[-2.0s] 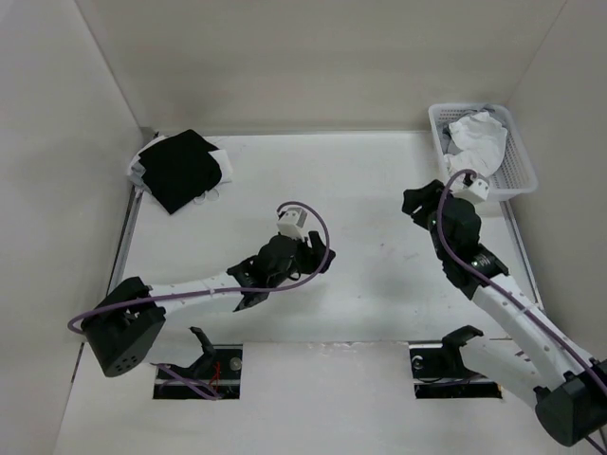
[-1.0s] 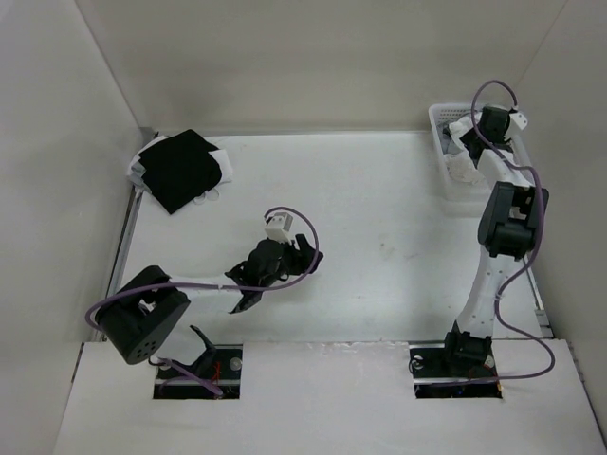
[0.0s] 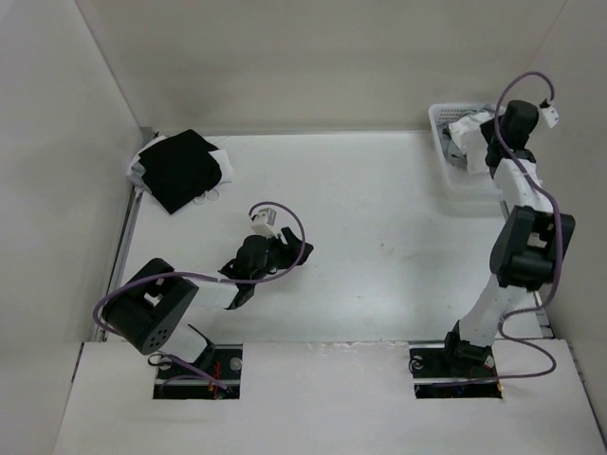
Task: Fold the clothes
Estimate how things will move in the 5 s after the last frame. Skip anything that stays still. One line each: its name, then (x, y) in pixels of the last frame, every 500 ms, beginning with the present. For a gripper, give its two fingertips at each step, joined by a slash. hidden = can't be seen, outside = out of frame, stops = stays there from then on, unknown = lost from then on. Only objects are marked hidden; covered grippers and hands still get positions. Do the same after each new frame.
white tank top: (477, 142) (421, 193) (365, 245) (316, 288) (314, 279) (314, 267) (315, 252) (316, 246) stops
robot's left gripper: (296, 247)/(311, 246) (278, 225)/(293, 223) (240, 234)/(254, 228) (242, 259)/(258, 251) (269, 271)/(280, 269) (264, 257)/(267, 256) (255, 254)/(262, 251) (266, 288)/(276, 284) (270, 289)/(273, 288) (265, 286)/(268, 285) (265, 286)/(268, 285)
robot's right gripper: (491, 122)/(491, 122) (439, 83)/(439, 83) (328, 174)/(328, 174) (344, 188)/(349, 192) (354, 275)/(367, 278) (346, 233)/(346, 233) (364, 242)/(364, 242) (377, 262)/(382, 265) (379, 271)/(388, 275) (370, 284)/(376, 286) (365, 285)/(365, 285)

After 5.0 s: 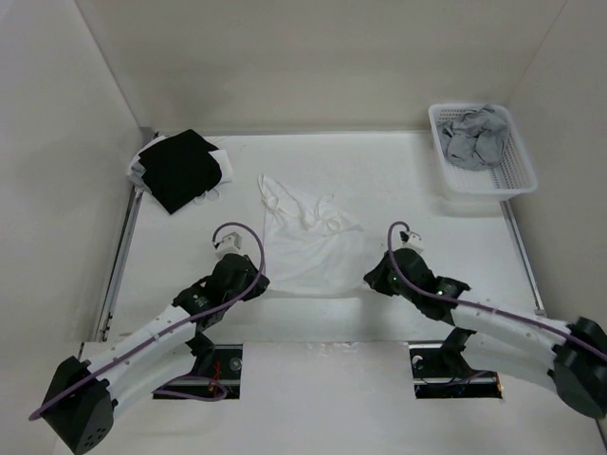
white tank top: (311, 247) (322, 244) (322, 255) (308, 133) (336, 201) (372, 220) (372, 220) (350, 235) (329, 245) (324, 248) (323, 248)
robot's left gripper: (265, 279)/(268, 278) (229, 193)/(231, 193) (248, 191)/(252, 190) (222, 117)/(225, 115) (244, 235)/(246, 233) (260, 271)/(270, 267) (290, 235)/(303, 234) (285, 237)/(288, 236) (255, 265)/(257, 264) (255, 277)/(257, 276) (260, 279)/(262, 278)
robot's right gripper: (365, 276)/(365, 276) (411, 210)/(411, 210) (391, 195)/(391, 195) (386, 119)/(386, 119) (372, 238)/(372, 238) (371, 270)/(379, 273) (375, 270)/(383, 274) (373, 276)/(383, 281) (353, 300)/(365, 302) (370, 274)/(370, 274) (369, 270)/(373, 271)

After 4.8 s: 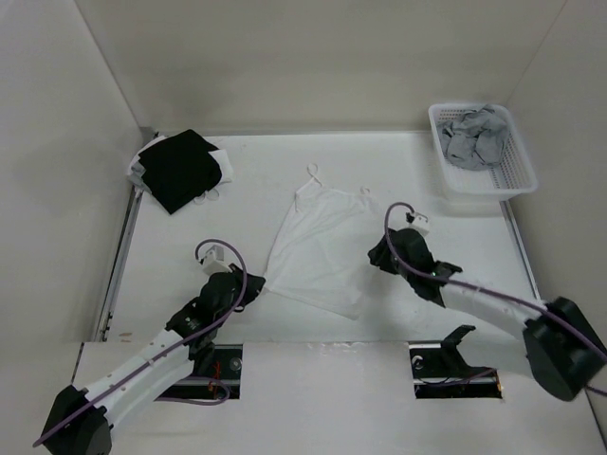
white tank top: (322, 248) (324, 248) (324, 248) (324, 248) (323, 248) (313, 246) (309, 242) (303, 198) (289, 177) (298, 239) (300, 252)
robot's left gripper: (261, 279)/(263, 278) (255, 273)/(257, 271) (255, 272)/(257, 270) (256, 268)/(258, 266) (255, 267)/(258, 266) (250, 230)/(252, 228) (219, 185)/(221, 185) (213, 140)/(215, 138) (222, 217)/(224, 216) (234, 267)/(235, 265) (235, 268)/(237, 266)
robot's right gripper: (370, 253)/(378, 256) (360, 309)/(368, 311) (350, 303)/(356, 305) (355, 304)/(361, 306) (359, 310)/(359, 310) (365, 267)/(365, 267) (405, 204)/(405, 204) (378, 113)/(378, 113) (355, 218)/(355, 218) (361, 274)/(371, 277) (335, 321)/(345, 323)

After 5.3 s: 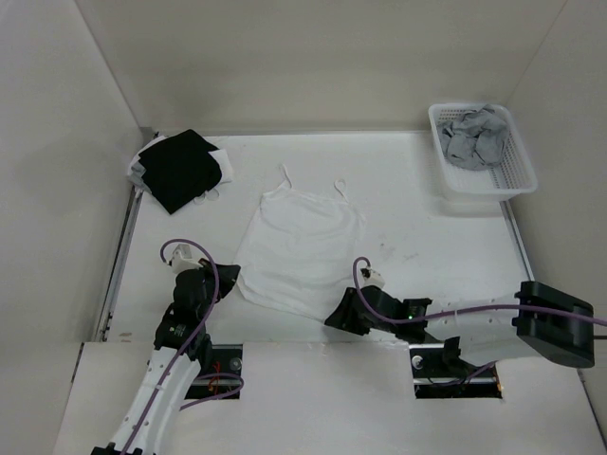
white tank top: (300, 252) (301, 253) (302, 253) (306, 255) (312, 249) (308, 229) (308, 225) stops
robot's left gripper: (236, 268)/(237, 266) (236, 267)/(238, 266) (236, 266)/(237, 265) (239, 268)/(241, 266) (242, 230)/(244, 228) (263, 174)/(265, 172) (260, 175)/(263, 172) (263, 173)/(265, 171) (254, 197)/(257, 194) (234, 231)/(243, 222) (235, 234)/(244, 225)
robot's right gripper: (327, 322)/(334, 324) (332, 321)/(341, 324) (330, 319)/(333, 321) (350, 331)/(350, 331) (375, 271)/(375, 271) (386, 215)/(386, 215) (362, 207)/(369, 210) (360, 211)/(361, 211) (364, 206)/(368, 208) (359, 213)/(359, 213) (371, 214)/(371, 214)

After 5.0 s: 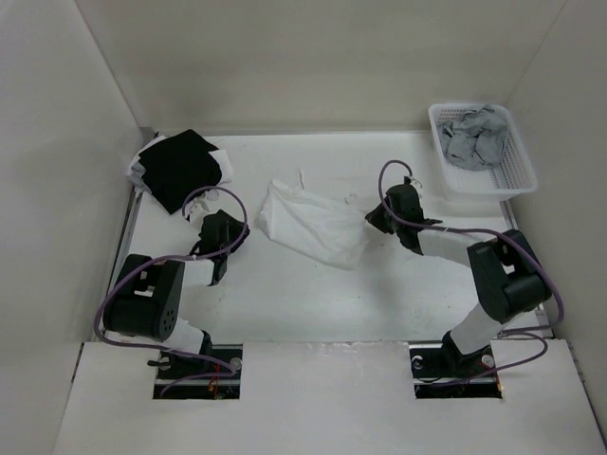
white tank top: (312, 226) (313, 226) (316, 226) (319, 226) (322, 227) (325, 228) (327, 230) (330, 232) (322, 236) (317, 240) (314, 241)
robot's left gripper: (236, 234)/(245, 224) (244, 231)/(254, 224) (247, 230)/(256, 222) (245, 224)/(254, 215) (254, 221)/(261, 214) (266, 249)/(272, 244) (271, 241)/(280, 236) (277, 238)/(280, 236) (261, 239)/(262, 238) (259, 246)/(261, 245) (255, 252)/(257, 250)
robot's right gripper: (368, 216)/(368, 216) (371, 220)/(377, 224) (353, 275)/(360, 277) (347, 254)/(355, 257) (361, 251)/(361, 251) (379, 257)/(379, 257) (379, 257)/(379, 257) (378, 258)/(378, 258) (381, 257)/(385, 259) (366, 278)/(374, 283) (370, 269)/(372, 271)

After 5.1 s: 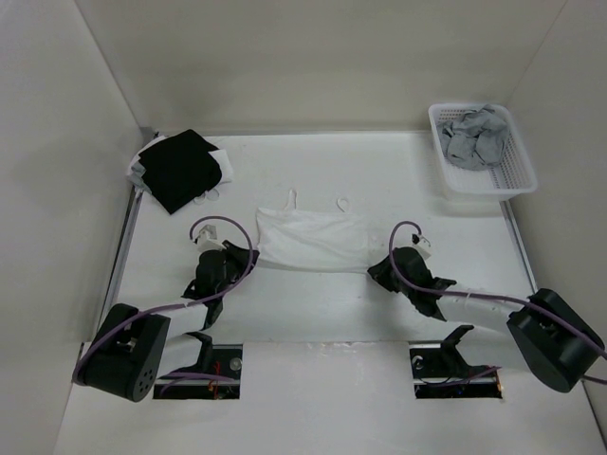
white tank top: (314, 241) (315, 242) (303, 266) (300, 280) (314, 258) (308, 242) (307, 253) (307, 255) (308, 256) stops
robot's left gripper: (255, 252)/(257, 250) (255, 249)/(257, 248) (217, 207)/(219, 206) (234, 249)/(236, 248) (252, 218)/(254, 216) (248, 211)/(250, 209) (237, 254)/(239, 252) (276, 234)/(280, 232) (259, 255)/(263, 253) (255, 244)/(262, 240) (258, 246)/(264, 242)
robot's right gripper: (370, 269)/(372, 271) (371, 263)/(371, 263) (389, 257)/(389, 257) (374, 275)/(374, 275) (373, 228)/(373, 228) (367, 233)/(367, 233) (364, 277)/(366, 277) (357, 253)/(357, 253) (365, 261)/(365, 261) (359, 254)/(372, 261) (358, 265)/(358, 265)

